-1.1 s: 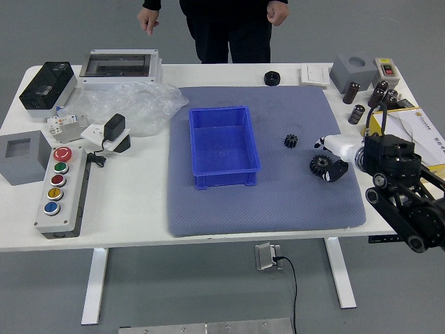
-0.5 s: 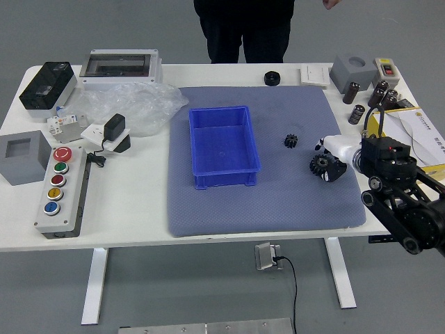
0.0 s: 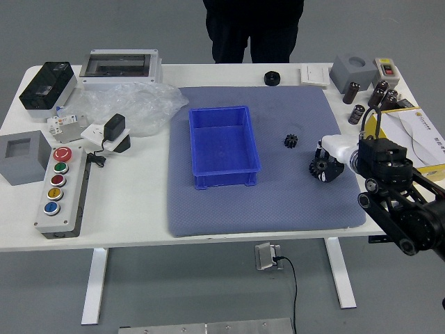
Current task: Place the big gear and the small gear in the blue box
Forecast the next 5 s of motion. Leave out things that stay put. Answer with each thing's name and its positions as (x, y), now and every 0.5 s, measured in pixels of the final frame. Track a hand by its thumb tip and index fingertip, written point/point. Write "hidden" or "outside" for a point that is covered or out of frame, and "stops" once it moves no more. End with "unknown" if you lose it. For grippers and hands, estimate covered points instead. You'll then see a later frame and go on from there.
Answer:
big black gear: (319, 167) (319, 156) (316, 131) (273, 97) (232, 114) (226, 138) (244, 175) stops
white and black robot hand: (321, 177)/(316, 158) (320, 166)/(318, 147) (317, 141)/(315, 120) (275, 111)/(271, 85) (234, 126)/(228, 100) (223, 134)/(217, 102) (238, 132)/(238, 88) (283, 133)/(286, 106) (283, 137)/(284, 117) (286, 142)/(287, 124) (289, 145)/(289, 130)
human hand on the left: outside outside outside outside outside outside outside (180, 1)/(175, 3) (185, 90)/(179, 115) (193, 107)/(188, 125) (195, 102)/(192, 120)

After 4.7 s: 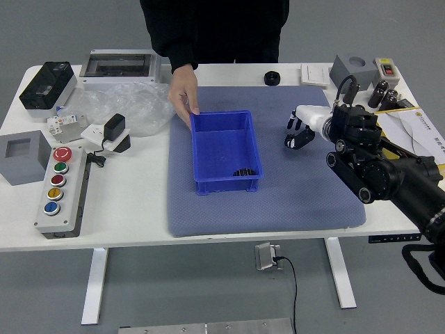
small black gear: (291, 141) (291, 141) (291, 141) (292, 141) (295, 140) (304, 120) (306, 97) (245, 100) (236, 132) (226, 148) (218, 142)
white and black robot hand: (288, 144)/(289, 127) (289, 146)/(289, 132) (289, 147)/(288, 135) (290, 147)/(290, 134) (293, 145)/(293, 133) (302, 126)/(302, 113) (305, 104)/(304, 89) (247, 110)/(241, 92) (236, 123)/(233, 100) (238, 128)/(239, 100) (252, 124)/(256, 93)
human hand on the left: (197, 113)/(192, 129) (193, 95)/(193, 114) (200, 60)/(196, 67) (196, 50)/(190, 57) (198, 50)/(192, 52) (194, 51)/(188, 51) (188, 53)/(184, 52) (199, 54)/(194, 54) (198, 53)/(192, 51) (206, 48)/(201, 50) (219, 40)/(215, 49)

